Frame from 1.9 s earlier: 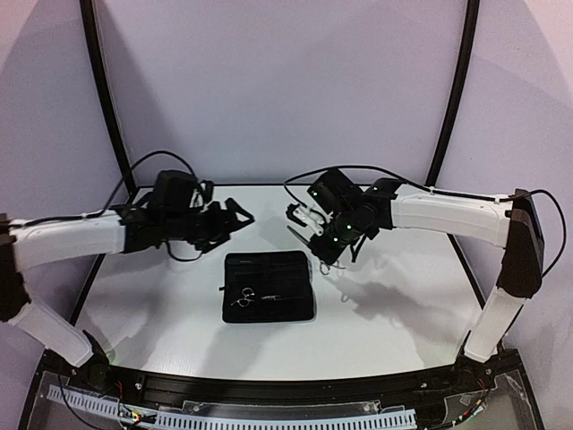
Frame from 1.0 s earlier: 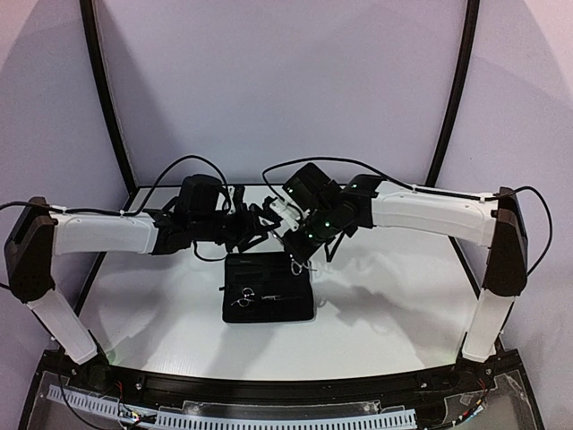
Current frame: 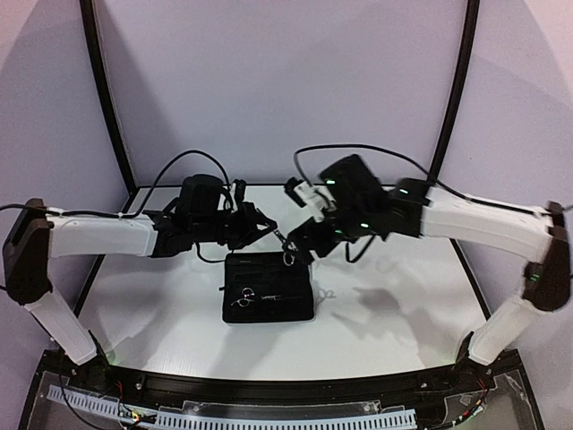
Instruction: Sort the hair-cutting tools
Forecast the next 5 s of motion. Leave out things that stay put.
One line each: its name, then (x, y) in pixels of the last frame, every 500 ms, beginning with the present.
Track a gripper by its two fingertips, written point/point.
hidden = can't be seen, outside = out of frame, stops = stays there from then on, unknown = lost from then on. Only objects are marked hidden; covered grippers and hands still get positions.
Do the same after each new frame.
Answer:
silver thinning scissors: (280, 239) (270, 222) (262, 207) (258, 200) (254, 192) (253, 187) (257, 190) (260, 192) (308, 229) (328, 280) (322, 294)
left gripper: (276, 224)/(274, 228) (263, 210)/(262, 214) (252, 197)/(251, 201) (247, 190)/(245, 194) (241, 184)/(240, 188) (241, 179)/(240, 184) (245, 177)/(242, 193) (249, 176)/(243, 203) (223, 223)/(201, 245) (213, 285)/(189, 304) (226, 297)/(215, 309)
right gripper: (288, 242)/(306, 263) (286, 227)/(296, 243) (284, 214)/(287, 225) (278, 202)/(282, 214) (272, 191)/(277, 203) (268, 190)/(271, 197) (272, 192)/(274, 198) (276, 193)/(277, 198) (319, 228)/(321, 232) (340, 276)/(341, 280) (335, 290)/(335, 293)

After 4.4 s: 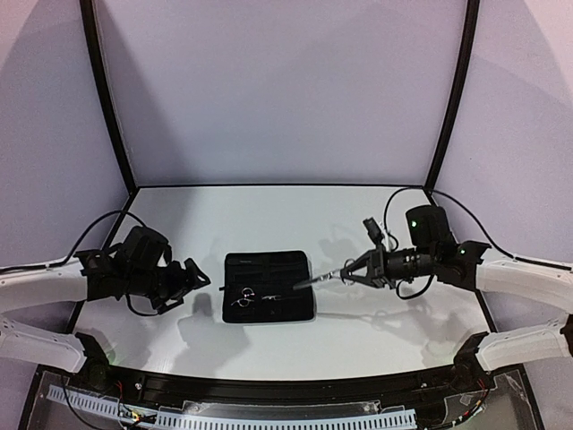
silver thinning scissors: (329, 276) (321, 297) (323, 293) (319, 297) (315, 299) (311, 304) (309, 304) (296, 306) (288, 306) (286, 306) (283, 305)
left gripper: (210, 282)/(183, 302) (226, 297)/(214, 310) (225, 299)/(220, 308) (225, 304)/(222, 311) stops
right gripper: (341, 271)/(343, 276) (334, 292)/(335, 296) (334, 288)/(335, 291) (330, 292)/(331, 296) (326, 295)/(327, 298) (320, 301)/(321, 305) (318, 301)/(319, 305) (309, 303)/(310, 306) (300, 303)/(301, 306) (295, 302)/(296, 306) (291, 301)/(292, 305)

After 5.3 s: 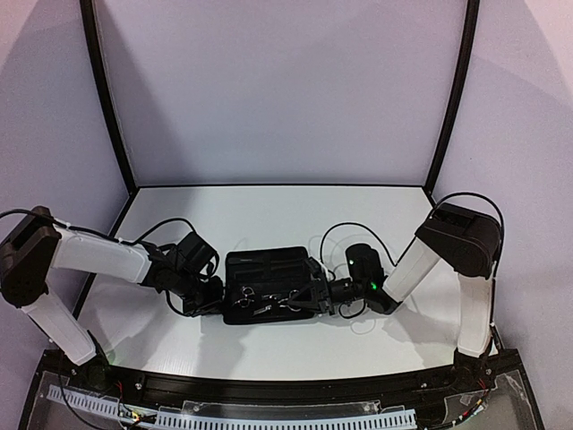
right gripper: (288, 301)/(289, 305) (298, 295)/(305, 306) (313, 288)/(325, 301) (310, 284)/(329, 291) (305, 305)/(322, 309) (304, 308)/(318, 312) (303, 305)/(315, 310) (302, 303)/(314, 308) (302, 300)/(314, 306) (300, 304)/(311, 309) (293, 307)/(304, 312)

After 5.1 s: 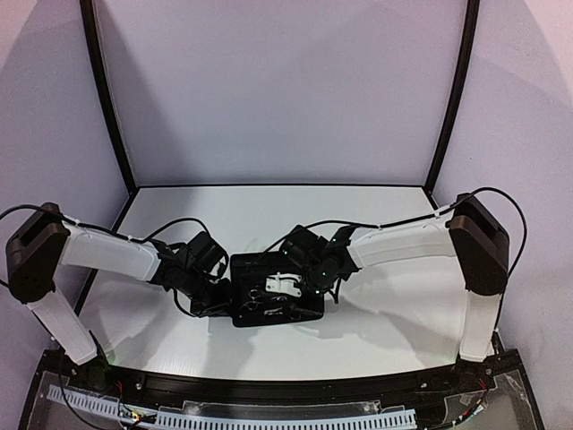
silver thinning scissors: (281, 310) (279, 311) (276, 311) (277, 311) (277, 311) (277, 311) (277, 311) (274, 306) (279, 295) (278, 294) (273, 299)
black zippered tool case: (276, 288) (276, 288) (274, 289) (274, 289) (274, 289) (274, 289) (273, 288) (275, 281) (284, 273) (287, 277) (282, 288)
silver cutting scissors: (263, 299) (263, 299) (262, 300) (261, 300) (261, 300) (261, 300) (261, 300) (261, 295) (271, 283) (276, 280) (274, 285)
left gripper: (234, 309)/(231, 314) (234, 309)/(231, 314) (231, 306)/(227, 311) (230, 275)/(209, 288) (215, 300)/(187, 314) (226, 308)/(200, 325) (233, 309)/(213, 324) (233, 305)/(209, 322) (236, 291)/(209, 311) (243, 264)/(218, 289) (253, 249)/(231, 276)
right gripper: (291, 307)/(303, 313) (288, 307)/(300, 313) (279, 303)/(294, 310) (286, 261)/(314, 264) (300, 233)/(319, 236) (297, 247)/(316, 249) (302, 252)/(312, 258) (310, 251)/(317, 258) (321, 253)/(327, 260) (321, 277)/(326, 283) (307, 306)/(312, 312)

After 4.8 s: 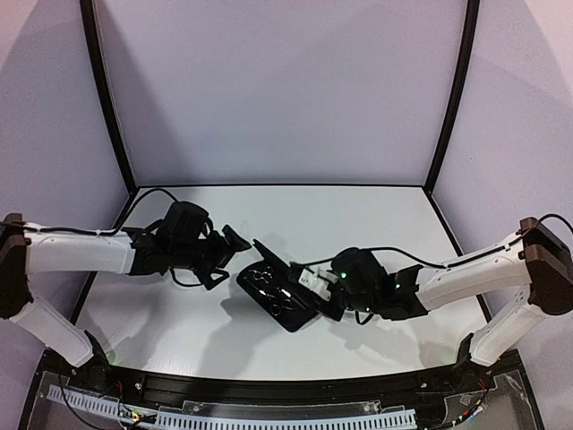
black zippered tool case: (284, 286) (280, 292) (280, 293) (280, 294) (282, 294) (285, 294) (286, 293) (284, 283) (289, 235) (300, 175) (299, 159)
left gripper: (251, 246)/(228, 275) (257, 253)/(235, 278) (257, 264)/(241, 282) (256, 275)/(247, 287) (258, 280)/(252, 288) (261, 280)/(255, 287) (262, 280)/(257, 287) (262, 271)/(249, 282) (261, 240)/(240, 258) (264, 204)/(250, 219) (278, 185)/(268, 192)
right gripper: (313, 299)/(318, 305) (296, 319)/(301, 326) (293, 297)/(306, 306) (292, 271)/(313, 282) (291, 264)/(312, 277) (292, 269)/(307, 285) (291, 274)/(302, 287) (286, 269)/(294, 275) (293, 222)/(299, 227) (310, 165)/(314, 170) (311, 150)/(315, 157)

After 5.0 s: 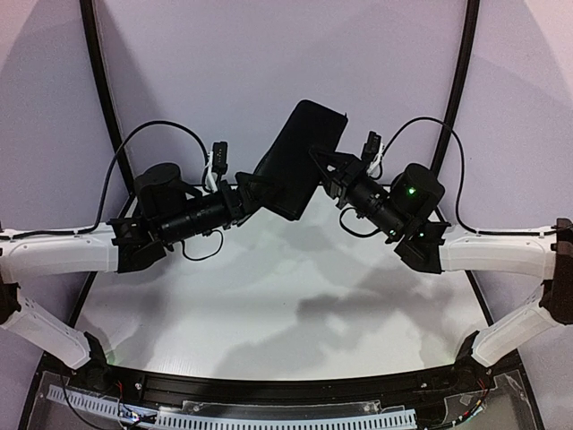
black zippered tool case: (299, 159) (287, 174) (274, 190) (265, 209) (257, 227) (259, 230) (260, 230) (260, 229) (264, 236) (270, 240) (277, 245)
left gripper: (278, 185)/(268, 192) (264, 198)/(256, 201) (247, 215)/(241, 211) (227, 226)/(223, 220) (209, 237)/(205, 229) (216, 240)/(211, 232) (216, 241)/(212, 233) (218, 241)/(214, 233) (223, 249)/(219, 241) (235, 251)/(231, 243) (246, 252)/(242, 245)
right gripper: (311, 150)/(315, 157) (313, 160)/(318, 167) (321, 169)/(326, 177) (335, 198)/(342, 208) (347, 227)/(355, 240) (332, 230)/(337, 245) (331, 231)/(331, 243) (330, 233)/(331, 237) (341, 232)/(342, 236) (342, 219)/(343, 222) (320, 218)/(321, 221)

